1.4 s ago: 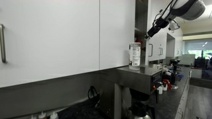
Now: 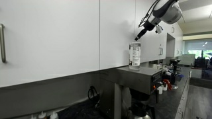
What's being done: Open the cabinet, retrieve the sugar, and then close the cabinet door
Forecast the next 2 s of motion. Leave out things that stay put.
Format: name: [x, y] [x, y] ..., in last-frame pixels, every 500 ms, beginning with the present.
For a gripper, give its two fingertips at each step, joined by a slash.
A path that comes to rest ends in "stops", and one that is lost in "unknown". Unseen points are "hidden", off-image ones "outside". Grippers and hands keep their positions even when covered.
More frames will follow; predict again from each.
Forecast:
gripper: [139, 38]/[136, 40] [145, 41]/[142, 43] [153, 43]/[150, 45] [165, 43]/[161, 46] [174, 40]/[170, 42]

